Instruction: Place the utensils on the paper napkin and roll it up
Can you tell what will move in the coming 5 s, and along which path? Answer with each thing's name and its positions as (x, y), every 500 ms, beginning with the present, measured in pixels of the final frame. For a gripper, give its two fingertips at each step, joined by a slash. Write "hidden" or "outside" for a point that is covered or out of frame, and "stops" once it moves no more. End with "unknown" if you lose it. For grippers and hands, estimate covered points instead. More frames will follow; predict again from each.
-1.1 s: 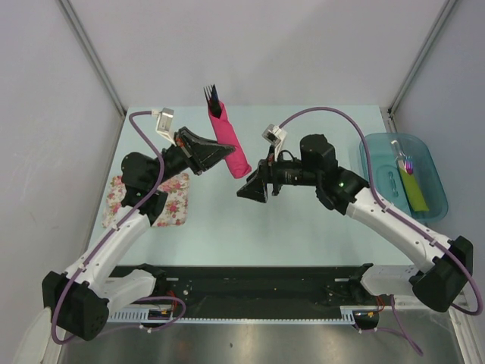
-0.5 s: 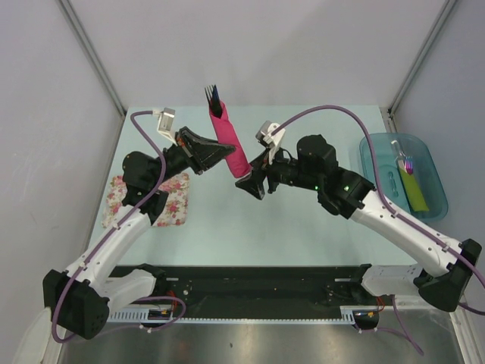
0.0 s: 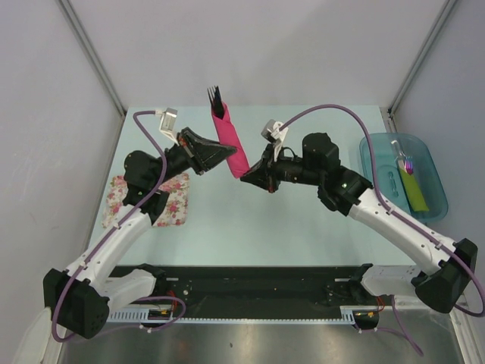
pink napkin roll with utensils: (228, 136) (230, 136) (233, 140) (234, 140) (250, 143) (330, 152) (399, 165) (389, 183) (378, 188) stops
robot's left gripper: (234, 146)/(234, 146) (235, 146)/(235, 146) (239, 150)/(239, 150) (239, 150)/(239, 150) (238, 147)/(240, 156) (234, 163)/(242, 179) (230, 176)/(239, 195) stops
robot's right gripper: (241, 177)/(241, 177) (250, 174)/(259, 158) (241, 164)/(247, 151) (233, 161)/(234, 158) (243, 159)/(243, 159) (321, 145)/(321, 145) (401, 180)/(401, 180) (390, 197)/(390, 197) (378, 201)/(378, 201) (374, 201)/(375, 201) (373, 199)/(377, 202)

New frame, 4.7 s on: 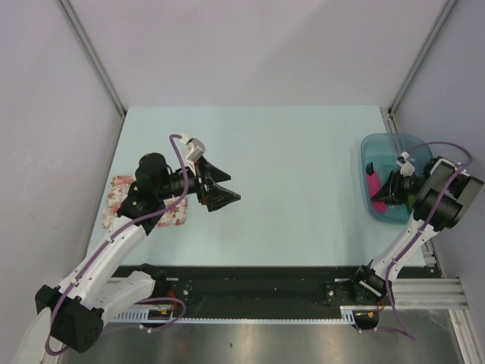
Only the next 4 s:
robot's left gripper: (231, 178)/(240, 195) (232, 177)/(240, 195) (232, 178)/(240, 196) (232, 178)/(240, 196) (232, 179)/(240, 197) (232, 181)/(240, 198) (231, 181)/(239, 198) (227, 177)/(237, 192) (180, 153)/(201, 156)
robot's right gripper: (373, 200)/(375, 202) (375, 198)/(383, 202) (382, 200)/(384, 201) (377, 199)/(380, 201) (374, 195)/(385, 200) (371, 194)/(390, 198) (371, 193)/(392, 196) (379, 172)/(402, 173) (314, 148)/(336, 143)

